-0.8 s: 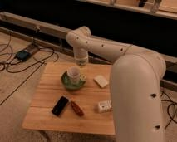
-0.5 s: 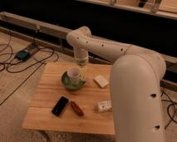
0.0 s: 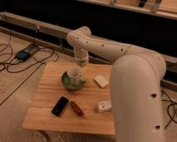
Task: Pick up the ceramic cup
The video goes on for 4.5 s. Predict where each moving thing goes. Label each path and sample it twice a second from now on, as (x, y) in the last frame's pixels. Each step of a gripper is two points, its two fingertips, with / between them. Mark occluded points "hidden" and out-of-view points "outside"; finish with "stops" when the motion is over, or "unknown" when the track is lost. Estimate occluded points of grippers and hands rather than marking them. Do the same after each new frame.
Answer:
white ceramic cup: (74, 75) (74, 75) (74, 75) (74, 75) (74, 75) (74, 76) (74, 77) (73, 77) (71, 73) (71, 70)
robot's right gripper: (84, 84)/(82, 70) (84, 84)/(82, 70) (84, 84)/(82, 70) (84, 85)/(81, 71) (78, 91)/(72, 78) (79, 94)/(73, 81) (77, 91)/(74, 83) (74, 84)/(74, 83) (73, 77)/(72, 76) (73, 75)/(72, 74)

